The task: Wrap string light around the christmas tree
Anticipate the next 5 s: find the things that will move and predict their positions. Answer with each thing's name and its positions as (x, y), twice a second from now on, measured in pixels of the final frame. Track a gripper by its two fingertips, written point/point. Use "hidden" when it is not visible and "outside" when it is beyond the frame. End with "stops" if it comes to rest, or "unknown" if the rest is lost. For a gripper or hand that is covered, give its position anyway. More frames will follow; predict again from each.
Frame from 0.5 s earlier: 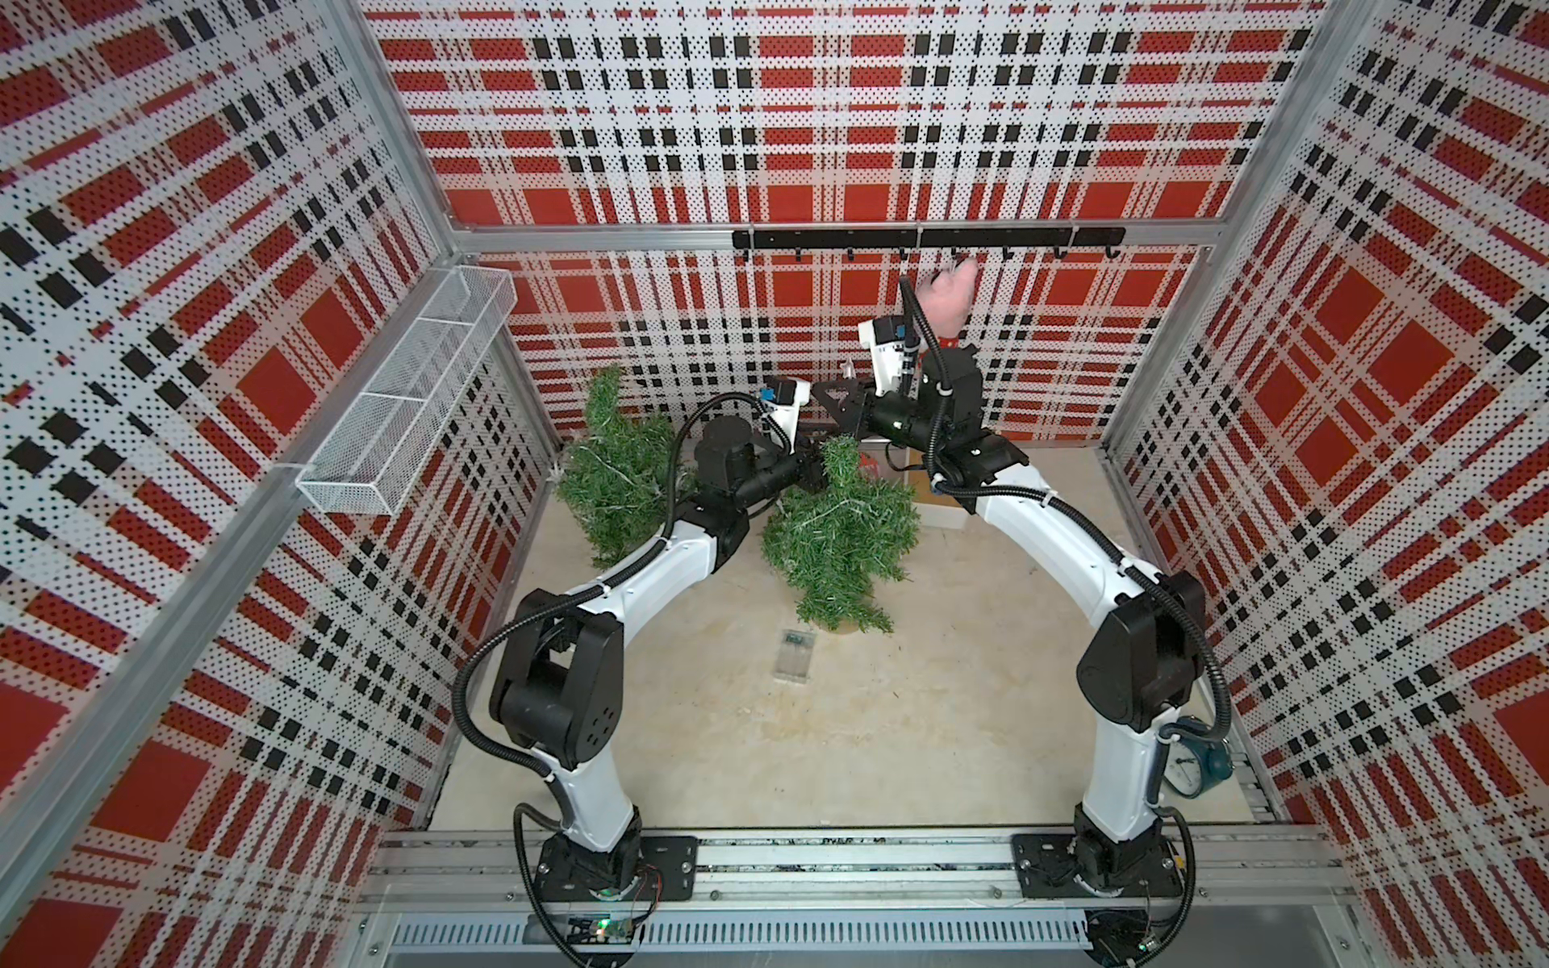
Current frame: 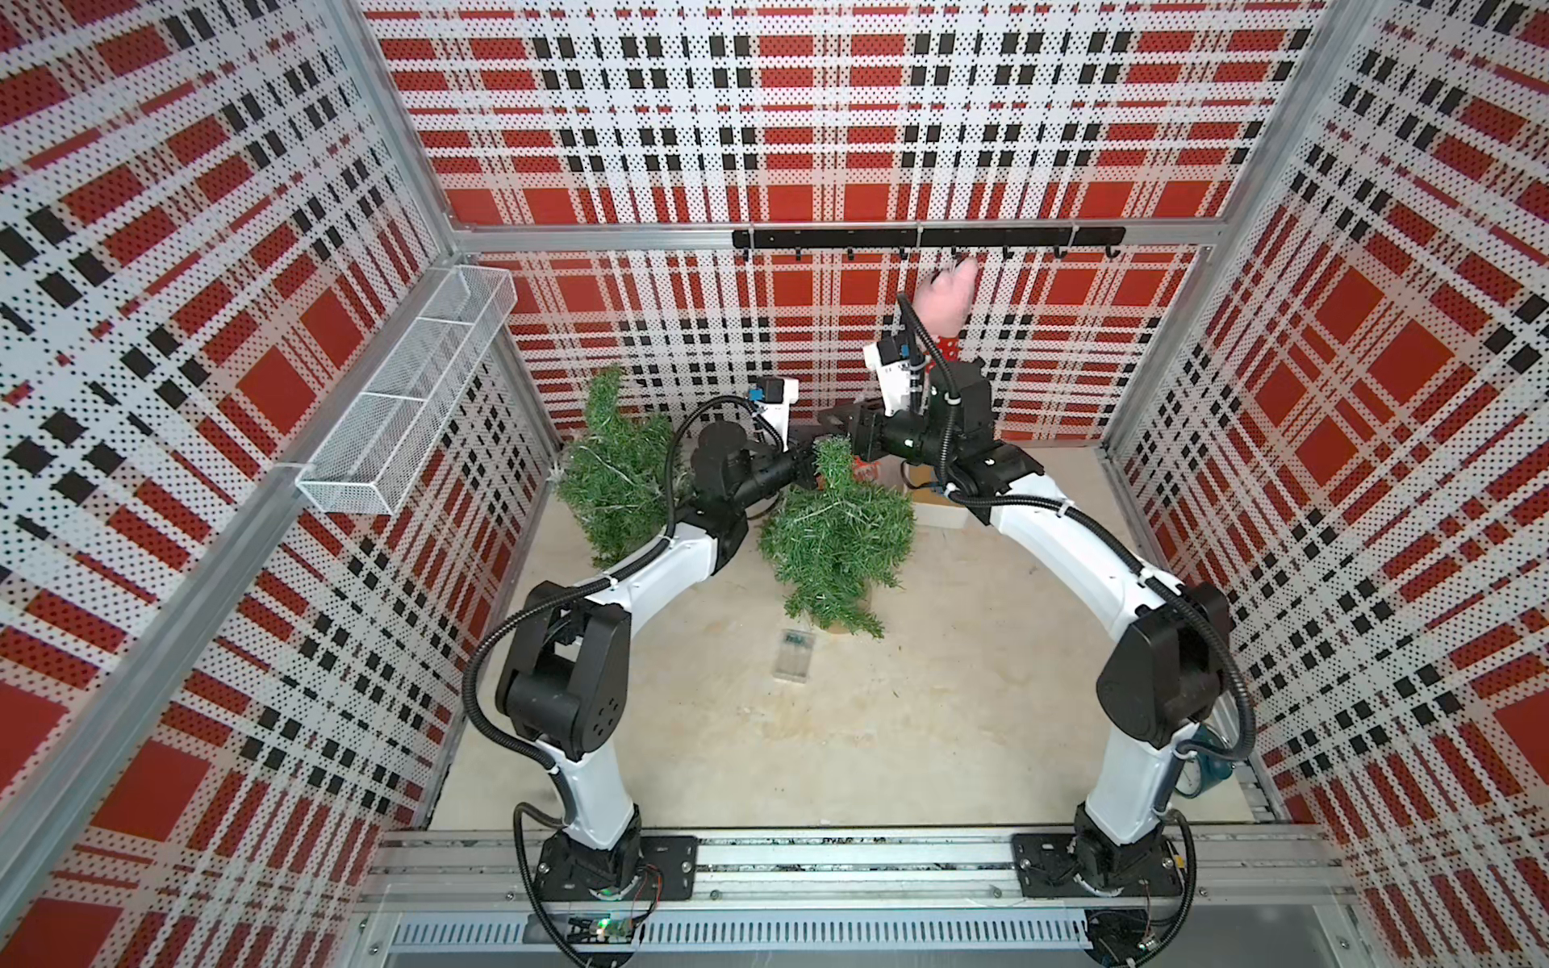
robot's left gripper: (844, 429)/(845, 430) (839, 424)/(840, 425) (841, 425)/(842, 425) (839, 423)/(840, 424) (838, 423)/(839, 423) (830, 426)/(831, 426) (814, 465)/(815, 465) (782, 474)/(813, 480) (744, 498)/(790, 502) (687, 615)/(744, 618) (571, 613)/(628, 588)
robot's right gripper: (821, 414)/(836, 410) (863, 432)/(888, 422) (847, 440)/(866, 432) (869, 440)/(876, 437) (838, 440)/(857, 427) (853, 423)/(854, 422) (864, 451)/(887, 436) (907, 444)/(935, 432) (940, 477)/(971, 470) (1026, 558)/(1071, 562) (1049, 574)/(1099, 587)

